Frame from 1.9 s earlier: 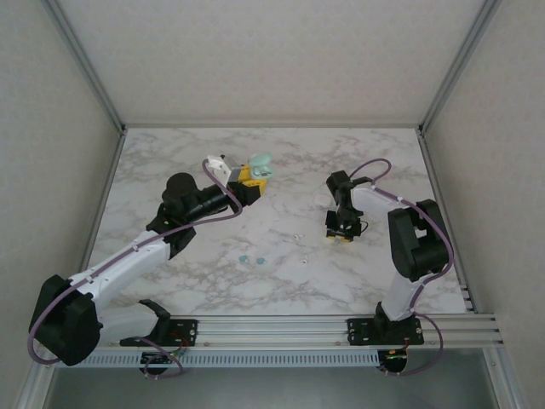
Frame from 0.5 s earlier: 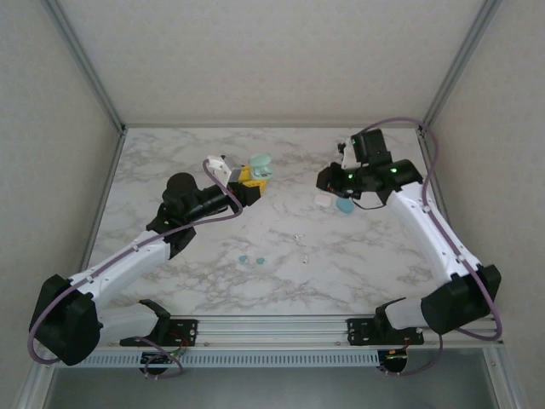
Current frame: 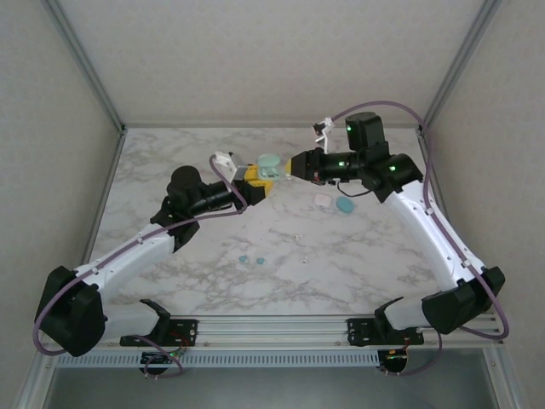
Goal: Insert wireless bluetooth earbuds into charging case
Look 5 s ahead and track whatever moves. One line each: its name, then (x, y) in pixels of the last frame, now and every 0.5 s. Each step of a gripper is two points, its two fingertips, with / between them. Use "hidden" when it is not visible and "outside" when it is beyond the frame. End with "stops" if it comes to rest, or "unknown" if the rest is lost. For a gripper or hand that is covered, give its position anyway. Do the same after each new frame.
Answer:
mint green earbud: (287, 175) (278, 175) (278, 176) (278, 176) (277, 174) stops
robot's right gripper: (284, 170)/(288, 171) (277, 167)/(280, 168) (277, 168)/(280, 169) (276, 169)/(279, 170) (275, 167)/(278, 168) (273, 166)/(277, 167) (274, 163)/(277, 164) (274, 161)/(278, 163) (274, 159)/(278, 161) (277, 162)/(282, 164) (283, 151)/(293, 154)

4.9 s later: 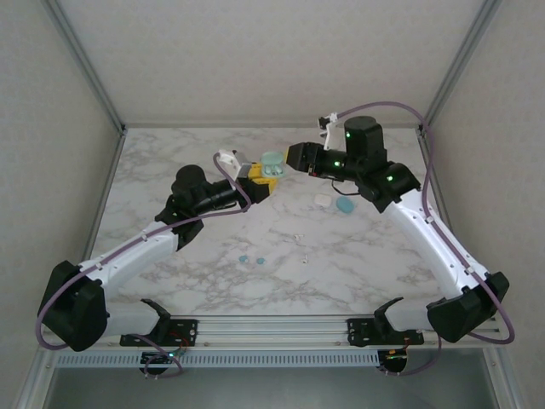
mint green charging case: (272, 165) (272, 168) (271, 169) (270, 167) (269, 165) (271, 166) (270, 173) (267, 184) (263, 195) stops
robot's left gripper: (271, 171)/(276, 179) (270, 173)/(275, 182) (270, 171)/(275, 180) (270, 166)/(275, 175) (270, 164)/(275, 174) (266, 163)/(278, 183) (233, 176)/(254, 194) (213, 173)/(240, 186) (212, 173)/(239, 186) (212, 171)/(239, 182) (208, 170)/(239, 182)
robot's right gripper: (283, 156)/(293, 158) (272, 148)/(285, 154) (272, 160)/(284, 166) (270, 163)/(277, 173) (269, 164)/(271, 170) (273, 163)/(275, 167) (276, 165)/(280, 169) (264, 192)/(268, 196) (259, 191)/(263, 195) (261, 192)/(269, 198) (282, 186)/(296, 191)

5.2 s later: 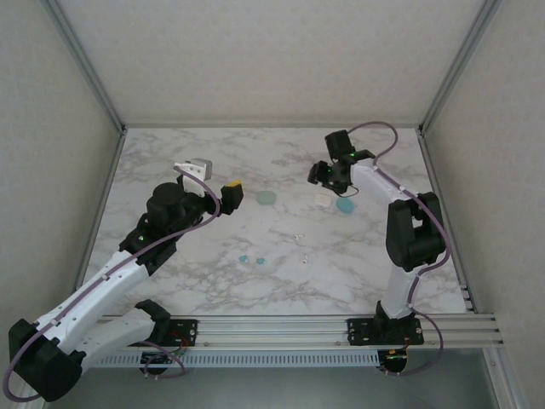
white charging case: (323, 200) hidden hidden hidden hidden (323, 200) hidden (296, 173) (293, 173) stops
robot's left gripper: (208, 170)/(239, 182) (210, 172)/(240, 184) (211, 171)/(242, 183) (213, 170)/(243, 181) (213, 169)/(243, 180) (214, 169)/(244, 180) (213, 169)/(243, 180) (234, 160)/(257, 165) (265, 171)/(278, 178) (279, 173)/(290, 180) (286, 175)/(293, 180)
robot's right gripper: (311, 180)/(327, 186) (316, 196)/(333, 200) (312, 198)/(328, 203) (295, 203)/(311, 207) (308, 192)/(327, 194) (308, 201)/(325, 203) (310, 202)/(322, 203) (297, 175)/(308, 170) (288, 187)/(296, 174) (286, 184)/(293, 172) (284, 185)/(291, 172)

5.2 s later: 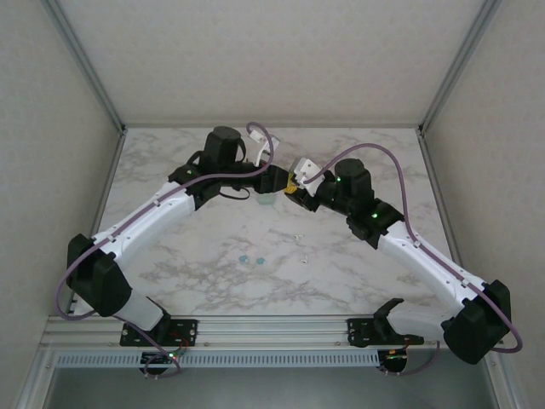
white charging case: (291, 173) (281, 170) (272, 166) (265, 162) (263, 155) (266, 155) (267, 156) (268, 158) (269, 159) (271, 164) (274, 170)
robot's left gripper: (289, 176)/(294, 179) (286, 175)/(288, 177) (266, 170)/(268, 174) (262, 159)/(265, 163) (264, 155)/(267, 159) (265, 155)/(268, 159) (267, 156)/(270, 160) (268, 155)/(273, 162) (270, 156)/(274, 162) (274, 165)/(277, 171) (276, 175)/(279, 181)
robot's right gripper: (284, 186)/(291, 172) (285, 187)/(297, 169) (284, 154)/(292, 151) (268, 149)/(271, 164) (270, 154)/(276, 163) (266, 143)/(269, 160) (264, 148)/(267, 161) (265, 149)/(270, 160) (265, 150)/(271, 161) (277, 160)/(293, 161) (280, 180)/(296, 171)

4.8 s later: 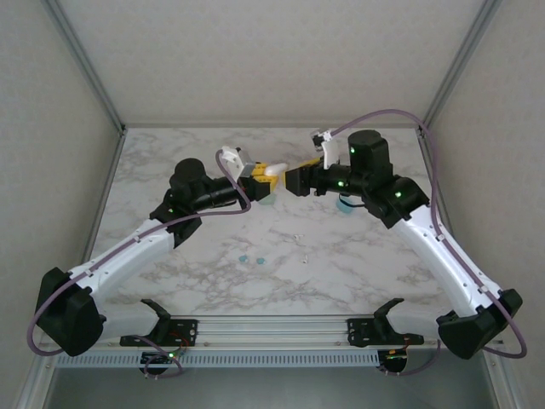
white charging case: (275, 170) (273, 170) (270, 171) (251, 178) (217, 179) (201, 184) (198, 184) (198, 184) (197, 185) (201, 183) (204, 181)
robot's left gripper: (275, 172)/(278, 177) (276, 176)/(278, 182) (273, 177)/(275, 183) (253, 183)/(256, 187) (217, 183)/(222, 188) (201, 189)/(206, 193) (198, 188)/(204, 192) (198, 189)/(203, 193) (197, 189)/(202, 194) (199, 189)/(204, 193) (204, 186)/(209, 191)
robot's right gripper: (281, 177)/(297, 168) (281, 177)/(297, 169) (277, 168)/(295, 162) (308, 177)/(320, 177) (267, 237)/(279, 237) (250, 254)/(262, 245) (277, 204)/(291, 199) (253, 247)/(265, 239) (257, 265)/(266, 254) (258, 263)/(264, 256) (276, 251)/(282, 248)

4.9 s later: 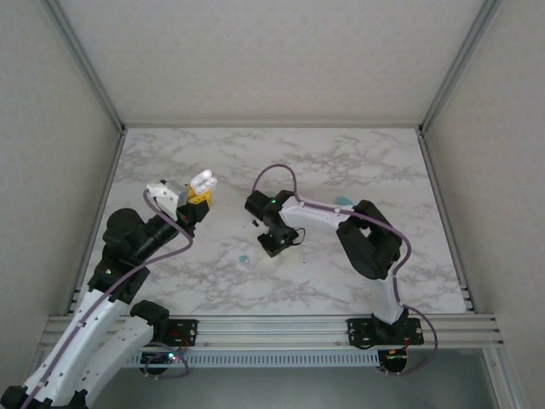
blue earbud: hidden hidden hidden (288, 255) (288, 255) hidden hidden hidden (278, 261) hidden hidden
robot's left gripper: (203, 187)/(208, 191) (207, 186)/(212, 190) (209, 185)/(214, 189) (210, 185)/(215, 189) (211, 184)/(215, 189) stops
robot's right gripper: (272, 254)/(277, 250) (278, 254)/(286, 251) (283, 256)/(295, 251) (279, 252)/(288, 247) (280, 255)/(288, 250) (282, 258)/(288, 252) (283, 256)/(287, 253) (270, 262)/(277, 260) (275, 253)/(283, 250) (271, 256)/(278, 253) (277, 262)/(281, 260)

